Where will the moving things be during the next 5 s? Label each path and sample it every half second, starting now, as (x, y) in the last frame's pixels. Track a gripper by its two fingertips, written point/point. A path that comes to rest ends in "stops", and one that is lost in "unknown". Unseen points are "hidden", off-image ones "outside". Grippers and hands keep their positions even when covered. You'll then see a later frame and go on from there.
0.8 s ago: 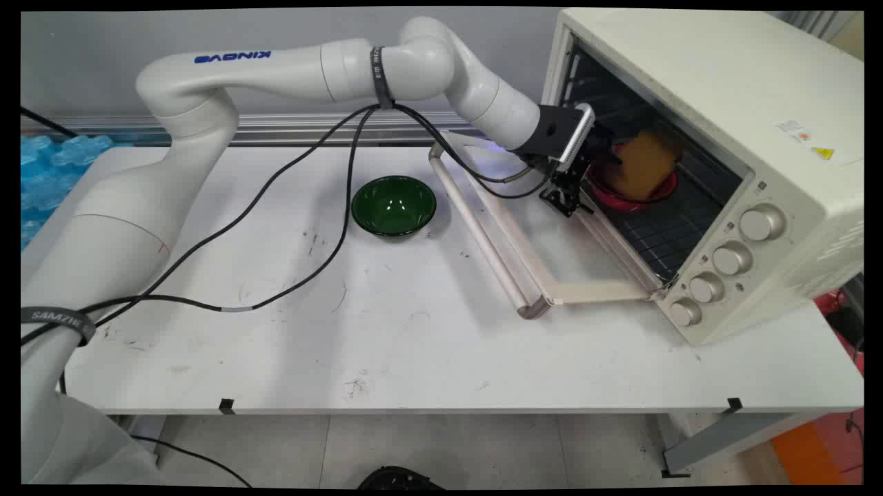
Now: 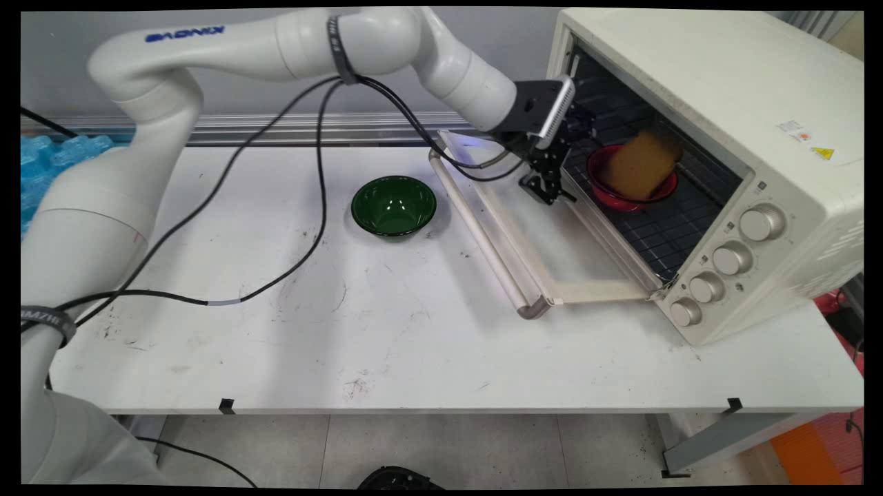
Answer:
black robot gripper: (597, 141)/(574, 200) (573, 121)/(554, 180) (546, 101)/(534, 160) (503, 96)/(504, 149) (458, 107)/(465, 156) (433, 121)/(443, 165) (410, 136)/(423, 174) (404, 151)/(415, 180) (397, 166)/(408, 186) (400, 184)/(410, 198) (413, 206)/(422, 217)

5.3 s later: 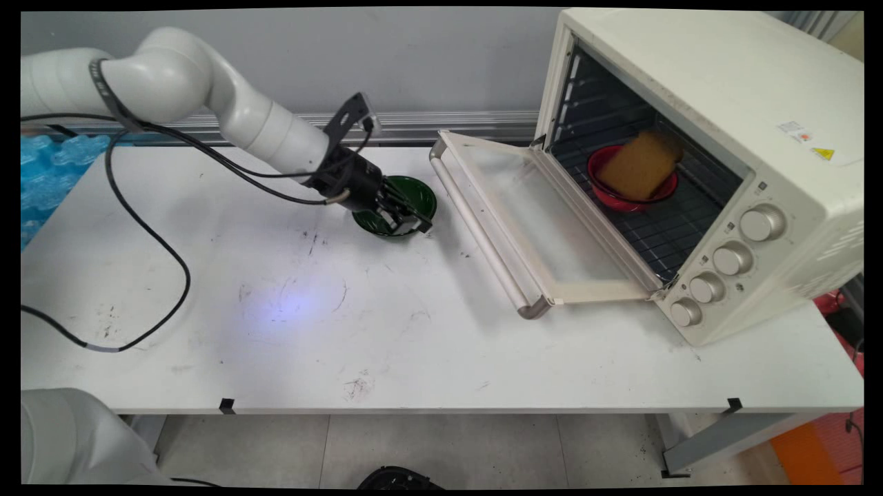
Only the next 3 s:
glass oven door with handle: (538, 225) (538, 225) (538, 225) (548, 217) (557, 209) (566, 194) (574, 183)
black robot gripper: (421, 218)/(429, 227) (442, 223)/(449, 232) (458, 219)/(464, 227) (471, 209)/(475, 218) (484, 199)/(488, 208) (501, 179)/(506, 188) (517, 157)/(521, 167)

